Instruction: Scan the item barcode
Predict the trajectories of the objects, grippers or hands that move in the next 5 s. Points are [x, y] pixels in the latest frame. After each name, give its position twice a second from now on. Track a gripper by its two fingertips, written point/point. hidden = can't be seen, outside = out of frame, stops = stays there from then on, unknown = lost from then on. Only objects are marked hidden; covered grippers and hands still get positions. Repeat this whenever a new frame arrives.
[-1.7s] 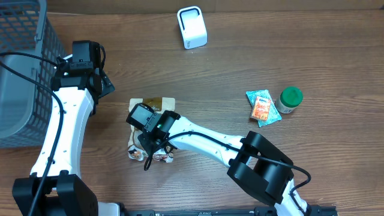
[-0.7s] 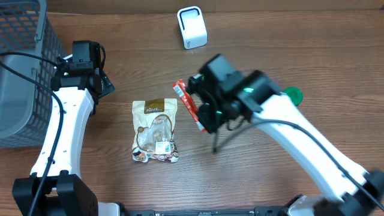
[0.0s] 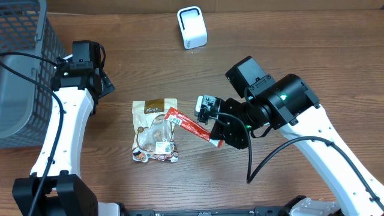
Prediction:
red stick packet: [193, 127] [201, 92] [211, 38] [212, 23] [211, 20] [212, 21] [207, 23] [206, 28] [205, 32] [205, 42] [228, 85]
robot's right gripper: [213, 137]/[213, 137] [212, 103]/[212, 103] [225, 60]/[225, 60] [220, 35]/[220, 35] [223, 30]/[223, 30] [223, 28]/[223, 28] [218, 31]/[218, 31] [218, 41]/[218, 41] [213, 44]/[213, 44] [222, 62]/[222, 62] [236, 104]/[236, 104]

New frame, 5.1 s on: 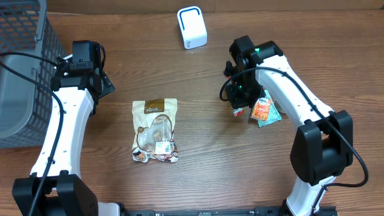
red stick packet: [233, 94] [236, 103] [238, 109] stops
beige snack pouch: [155, 130] [155, 130] [155, 130] [155, 130] [167, 124] [181, 119] stops
robot's left gripper: [70, 103]/[99, 88] [70, 103]/[99, 88] [70, 103]/[99, 88] [70, 103]/[99, 88] [70, 103]/[99, 88] [70, 103]/[99, 88] [70, 103]/[99, 88] [85, 106]/[113, 91] [135, 108]/[135, 108] [156, 126]/[163, 124] [151, 140]/[167, 133]
robot's right gripper: [237, 107]/[237, 107] [240, 116]/[245, 114] [214, 110]/[225, 108] [141, 126]/[151, 117] [158, 124]/[169, 118] [171, 114]/[185, 112] [189, 105]/[210, 105] [191, 104]/[215, 104] [191, 106]/[215, 104] [197, 104]/[221, 103] [197, 103]/[221, 102]

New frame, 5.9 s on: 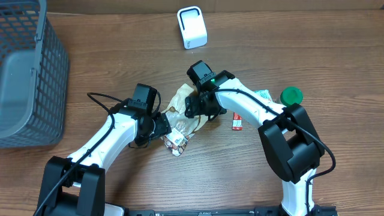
beige snack pouch: [184, 119] [180, 125] [179, 129] [179, 133] [180, 134] [180, 134] [183, 132] [185, 130] stops
robot's left gripper: [150, 137]/[168, 130] [145, 132]/[164, 124] [144, 137]/[161, 130] [147, 150]/[168, 141] [144, 162]/[170, 151] [150, 154]/[170, 144] [150, 140]/[167, 131] [150, 118]/[168, 110] [137, 124]/[159, 114] [145, 133]/[165, 125] [149, 136]/[168, 129]
robot's right gripper: [190, 114]/[211, 111] [182, 130]/[202, 127] [184, 127]/[205, 124] [182, 124]/[202, 119] [179, 118]/[202, 111] [182, 120]/[204, 112] [187, 121]/[211, 112] [187, 121]/[212, 112] [187, 119]/[212, 111] [192, 118]/[218, 111] [196, 118]/[223, 111]

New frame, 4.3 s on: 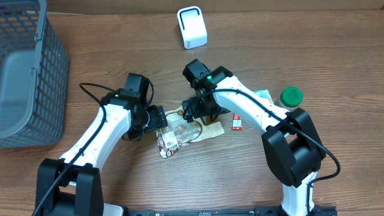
beige snack pouch: [185, 129] [185, 129] [184, 127] [182, 124] [181, 124] [182, 125] [181, 124] [179, 122] [178, 123] [173, 122] [172, 120]
robot's left gripper: [143, 132]/[164, 124] [148, 135]/[166, 129] [152, 135]/[171, 129] [146, 127]/[164, 120] [144, 129]/[162, 122] [144, 129]/[163, 123] [144, 129]/[163, 123] [148, 127]/[163, 122] [151, 126]/[163, 122] [151, 124]/[163, 120] [150, 124]/[165, 119]
robot's right gripper: [191, 118]/[217, 111] [196, 118]/[222, 111] [196, 118]/[223, 111] [195, 118]/[221, 112] [193, 116]/[220, 112] [191, 117]/[218, 113] [187, 121]/[213, 118] [185, 119]/[210, 118] [188, 120]/[205, 120] [183, 122]/[193, 123] [184, 119]/[189, 120]

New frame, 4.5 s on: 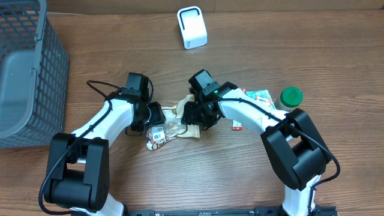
beige snack pouch: [173, 122] [172, 120] [171, 119] [169, 116] [159, 91] [146, 56] hidden hidden hidden [186, 6] [184, 12]
robot's left gripper: [151, 124]/[163, 120] [150, 124]/[165, 119] [125, 90]/[149, 81] [94, 99]/[121, 87] stops
robot's right gripper: [183, 122]/[193, 123] [184, 119]/[189, 120] [183, 118]/[188, 118] [183, 117]/[187, 117] [174, 91]/[178, 89] [172, 39]/[175, 32] [187, 3]/outside [193, 3]/outside [194, 13]/[197, 8] [189, 20]/[193, 16] [188, 28]/[192, 24]

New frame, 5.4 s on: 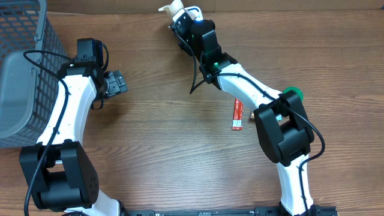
beige snack pouch: [179, 11] [180, 13] [189, 51] [200, 110] [199, 127] stops
robot's right gripper: [185, 26]/[189, 22] [189, 20]/[193, 17] [203, 68]/[207, 64] [213, 106]/[221, 99] [210, 109]/[230, 91] [214, 89]/[243, 86] [215, 88]/[244, 87] [215, 88]/[244, 87] [207, 90]/[237, 88] [211, 82]/[245, 77] [257, 80]/[295, 78]

